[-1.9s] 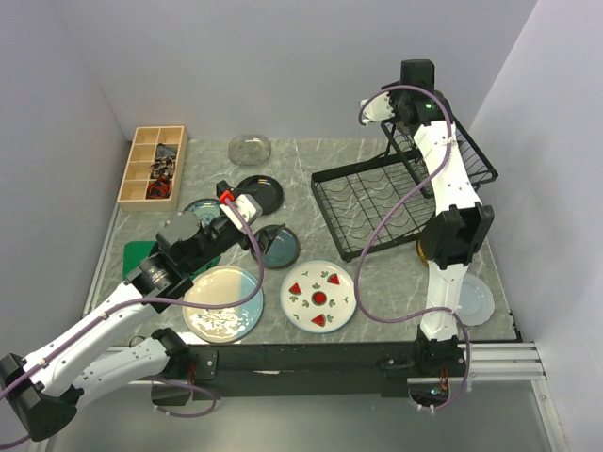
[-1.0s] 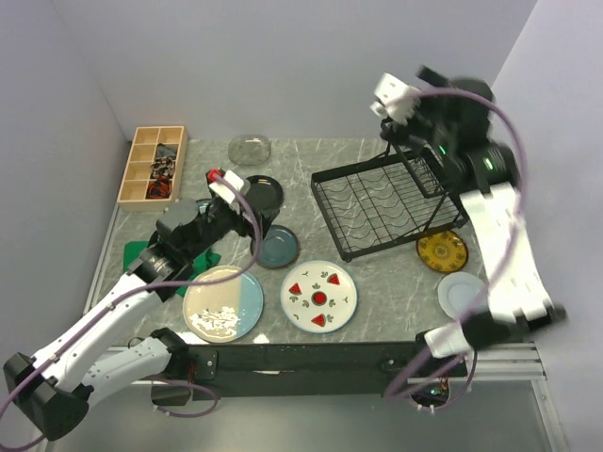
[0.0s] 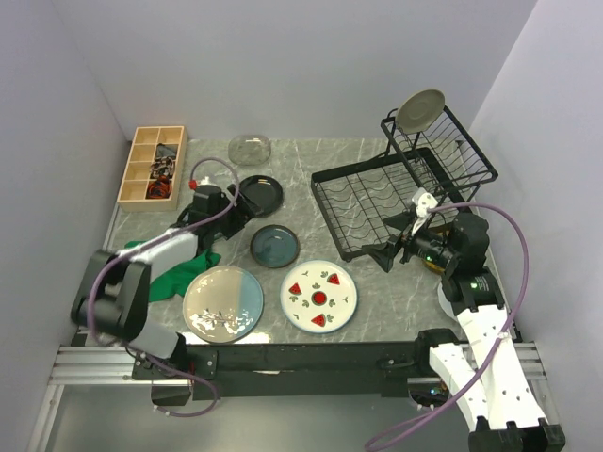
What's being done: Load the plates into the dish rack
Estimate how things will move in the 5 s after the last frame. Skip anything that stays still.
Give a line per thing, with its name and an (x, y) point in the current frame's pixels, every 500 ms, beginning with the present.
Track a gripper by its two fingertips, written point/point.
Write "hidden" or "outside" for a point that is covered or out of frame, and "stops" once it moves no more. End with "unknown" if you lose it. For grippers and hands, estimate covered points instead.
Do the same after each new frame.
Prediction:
black plate: (259, 195) (260, 194) (262, 192) (264, 187) (269, 175) (289, 172) (317, 193) (331, 196) (370, 169) (449, 107) hidden
robot's left gripper: (244, 224)/(261, 209) (244, 210)/(257, 195) (245, 215)/(256, 200) (251, 203)/(251, 202) (243, 176)/(243, 176) (268, 180)/(268, 180) (295, 198)/(295, 198) (293, 195)/(296, 196) (246, 181)/(275, 188) (230, 175)/(261, 182) (226, 178)/(256, 182)
robot's right gripper: (363, 244)/(382, 221) (362, 246)/(381, 222) (362, 246)/(381, 222) (362, 246)/(381, 222) (362, 249)/(380, 224) (358, 221)/(375, 205) (341, 198)/(358, 194) (352, 191)/(352, 191) (397, 163)/(397, 163) (455, 88)/(455, 88) (461, 74)/(461, 74)

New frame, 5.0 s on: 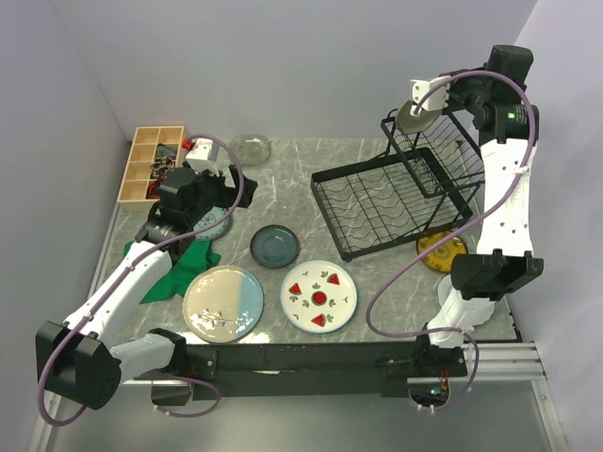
robot's right gripper: (460, 73)/(460, 73) (444, 81)/(444, 81) (431, 87)/(431, 87) (423, 91)/(423, 91) (418, 101)/(418, 101) (420, 103)/(420, 103) (420, 103)/(420, 103) (415, 104)/(415, 104) (415, 103)/(415, 103) (417, 102)/(417, 102) (421, 99)/(421, 99)

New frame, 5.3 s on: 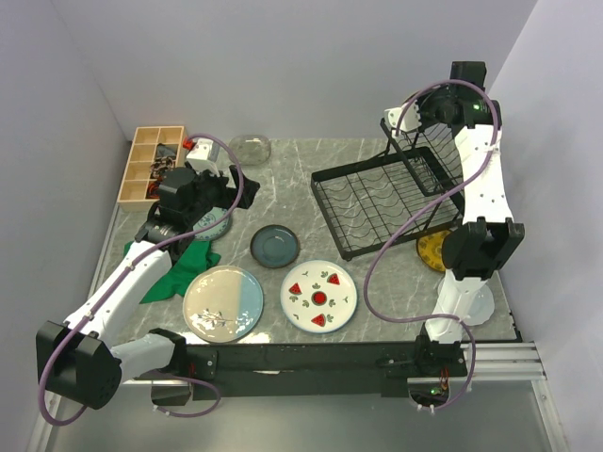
black plate: hidden hidden hidden (430, 107) (437, 115) (431, 155) (439, 166) (438, 167) (438, 168) (439, 164) (443, 144)
black wire dish rack: (401, 186) (401, 186) (401, 186) (401, 186) (401, 186) (401, 186) (401, 185) (401, 181) (400, 177) (397, 172) (394, 168)
robot's left gripper: (229, 179)/(258, 184) (229, 179)/(258, 184) (229, 179)/(259, 184) (231, 181)/(260, 185) (248, 187)/(272, 192) (318, 229)/(333, 257) (357, 220)/(363, 252) (366, 222)/(369, 250) (365, 233)/(365, 244) (338, 221)/(338, 229) (330, 210)/(330, 226)
robot's right gripper: (421, 99)/(421, 99) (421, 93)/(421, 93) (420, 95)/(420, 95) (426, 96)/(426, 96) (447, 98)/(447, 98) (458, 149)/(458, 149) (476, 163)/(476, 163) (471, 166)/(471, 166) (470, 167)/(470, 167) (472, 167)/(472, 167) (471, 146)/(471, 146)

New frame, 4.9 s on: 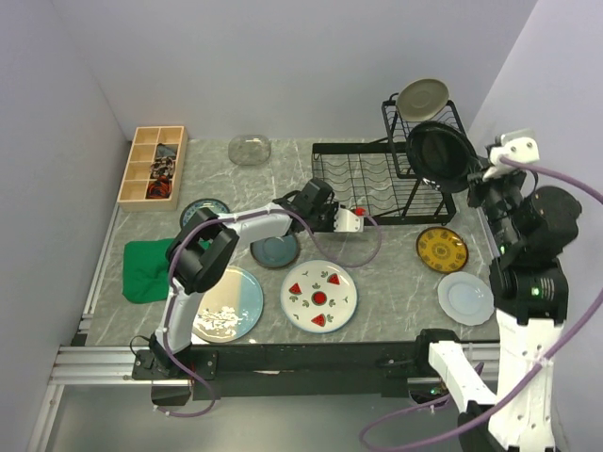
black plate: (441, 156) (450, 110) hidden hidden hidden hidden hidden hidden hidden hidden hidden
robot's left gripper: (330, 217)/(330, 225) (335, 182)/(337, 215) (291, 191)/(306, 225) (292, 207)/(306, 241) (295, 208)/(308, 242) stops
robot's right gripper: (472, 154)/(472, 154) (477, 100)/(477, 100) (464, 60)/(464, 60) (445, 65)/(445, 65) (433, 73)/(433, 73) (428, 78)/(428, 78) (425, 81)/(425, 81) (422, 85)/(422, 85) (421, 88)/(421, 88) stops

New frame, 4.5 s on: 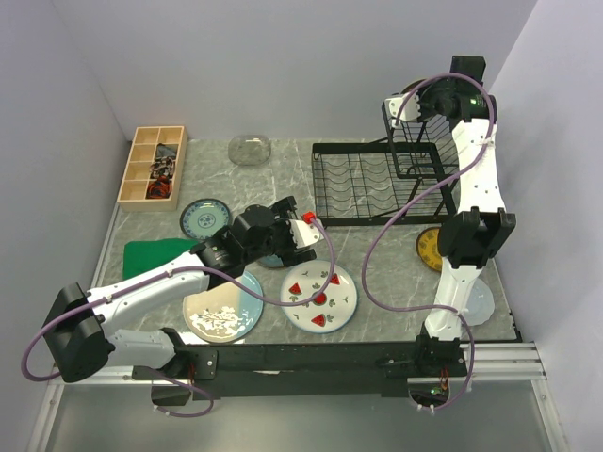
robot's right gripper: (422, 90)/(422, 90) (419, 90)/(419, 90) (418, 90)/(418, 90) (420, 87)/(420, 87) (420, 86)/(420, 86) (422, 88)/(422, 88) (423, 89)/(423, 89) (421, 92)/(421, 92) (422, 92)/(422, 92) (422, 93)/(422, 87) (422, 95)/(423, 75)

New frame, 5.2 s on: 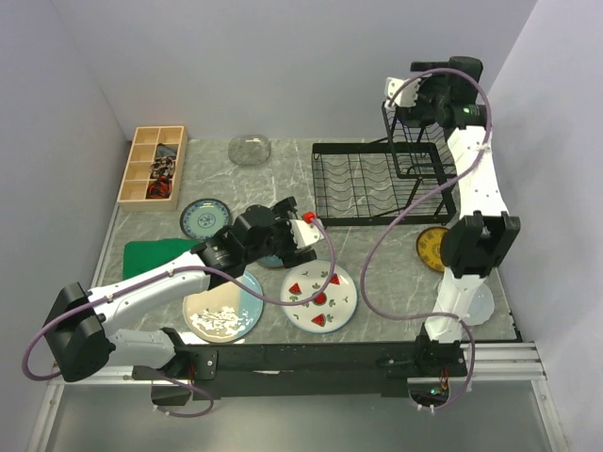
dark teal plate: (275, 246) (275, 246) (275, 246) (275, 246) (275, 246) (283, 244) (285, 234) (289, 235) (297, 234) (313, 201) (384, 113)
robot's left gripper: (297, 212)/(310, 246) (279, 174)/(305, 196) (254, 223)/(277, 215) (246, 255)/(271, 243) (249, 255)/(264, 249) (259, 248)/(259, 248) (259, 227)/(259, 227) (265, 227)/(265, 227) (271, 225)/(271, 225) (253, 204)/(275, 208) (235, 179)/(265, 182)
robot's right gripper: (421, 99)/(429, 67) (407, 157)/(440, 129) (374, 243)/(397, 222) (375, 242)/(398, 221) (375, 242)/(398, 220) (375, 243)/(398, 220) (363, 249)/(379, 225) (309, 230)/(325, 219) (304, 221)/(307, 220) (321, 180)/(321, 180) (404, 91)/(406, 89)

